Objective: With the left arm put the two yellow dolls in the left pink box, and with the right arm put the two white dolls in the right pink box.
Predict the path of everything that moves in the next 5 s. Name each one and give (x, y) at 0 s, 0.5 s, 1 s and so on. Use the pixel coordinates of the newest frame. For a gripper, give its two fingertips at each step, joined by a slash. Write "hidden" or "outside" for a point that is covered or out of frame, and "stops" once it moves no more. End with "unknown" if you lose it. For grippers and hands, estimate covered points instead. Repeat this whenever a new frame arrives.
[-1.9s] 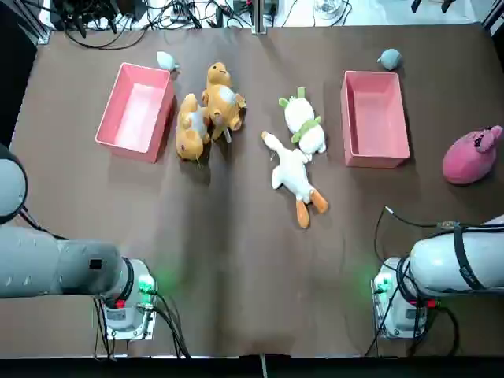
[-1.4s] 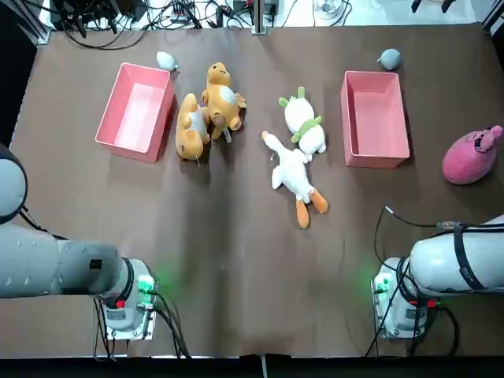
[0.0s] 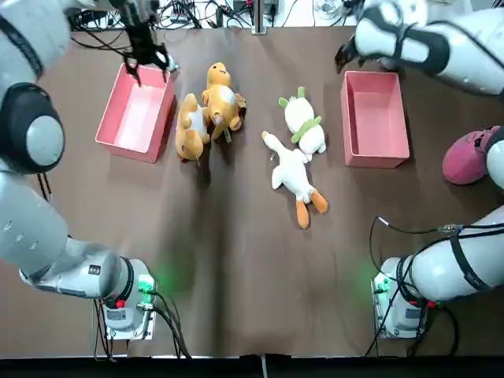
yellow plush doll: (191, 128) (191, 128) (191, 128) (190, 127) (181, 120) (166, 111) (124, 106) (126, 115) (132, 118) (137, 120) (137, 120)
white plush doll with green scarf: (304, 124) (304, 124) (304, 124) (307, 122) (323, 107) (343, 92) (366, 100) (373, 113) (373, 122) (373, 129) (373, 129)
left gripper: (139, 86)/(166, 81) (166, 105)/(189, 101) (175, 113)/(197, 109) (178, 112)/(192, 109) (171, 99)/(181, 97) (159, 84)/(166, 83) (116, 81)/(124, 80) (119, 91)/(128, 90) (136, 82)/(150, 82) (157, 73)/(175, 74) (192, 79)/(208, 71)
right gripper: (338, 73)/(360, 66) (307, 109)/(324, 102) (299, 131)/(317, 120) (304, 130)/(313, 123) (321, 113)/(329, 108) (346, 97)/(351, 93) (371, 105)/(377, 101) (376, 116)/(382, 112) (365, 120)/(373, 112) (343, 128)/(355, 116) (298, 159)/(313, 147)

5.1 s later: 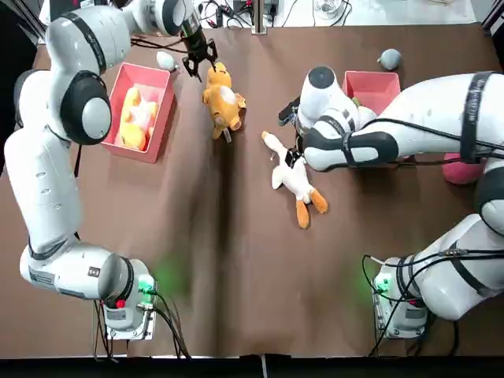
yellow plush doll: (223, 100) (223, 100) (223, 100) (223, 101) (224, 102) (215, 99) (190, 97) (151, 88) (131, 89) (137, 85) (139, 81)
white plush goose: (294, 175) (294, 175) (297, 168) (329, 121) (359, 88) (367, 88) (366, 86) (364, 82) stops
left gripper: (201, 82)/(216, 72) (205, 88)/(219, 79) (207, 85)/(221, 76) (210, 84)/(224, 76) (212, 82)/(221, 76) (204, 77)/(211, 73) (178, 69)/(185, 65) (141, 57)/(148, 55) (122, 59)/(130, 58) (131, 56)/(138, 53) (131, 51)/(138, 49)
right gripper: (288, 168)/(304, 157) (284, 178)/(301, 167) (290, 166)/(300, 160) (324, 113)/(331, 108) (357, 81)/(363, 77) (367, 85)/(374, 81) (366, 90)/(376, 85) (366, 81)/(385, 77) (381, 42)/(403, 36) (398, 20)/(425, 15) outside

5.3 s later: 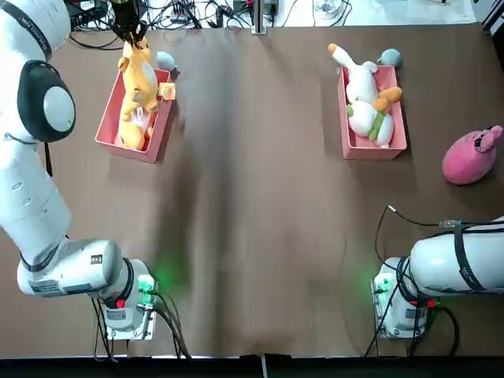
yellow plush doll: (139, 79) (138, 86) stops
left gripper: (131, 48)/(139, 46) (131, 58)/(138, 57) (129, 63)/(139, 61) (125, 58)/(142, 57) (116, 53)/(141, 51) (97, 43)/(127, 42) (83, 37)/(115, 37) (80, 34)/(111, 32) (79, 32)/(111, 29) (79, 36)/(111, 33) (79, 45)/(111, 41)

